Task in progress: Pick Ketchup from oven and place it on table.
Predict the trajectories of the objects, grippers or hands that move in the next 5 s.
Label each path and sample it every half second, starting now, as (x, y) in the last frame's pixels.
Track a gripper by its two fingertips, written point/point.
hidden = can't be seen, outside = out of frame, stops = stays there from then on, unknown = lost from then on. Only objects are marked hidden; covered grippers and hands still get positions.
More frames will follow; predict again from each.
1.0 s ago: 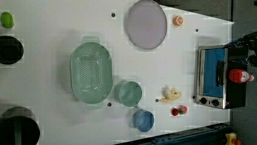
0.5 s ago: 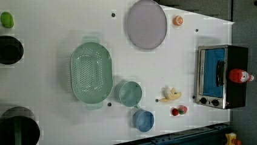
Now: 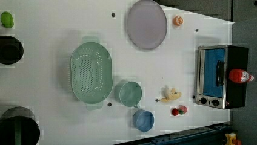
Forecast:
red ketchup bottle: (241, 76) (241, 76) (241, 76) (242, 74) (246, 68) (250, 62) (240, 61) (211, 66) (182, 71) (168, 73) (168, 73)
black robot gripper: outside outside (247, 68)/(247, 85) (247, 70)/(247, 88) outside outside outside outside (165, 67)/(173, 79) outside outside

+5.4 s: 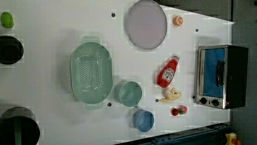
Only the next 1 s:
black robot gripper: outside (236, 47)/(245, 67) (226, 48)/(236, 67)

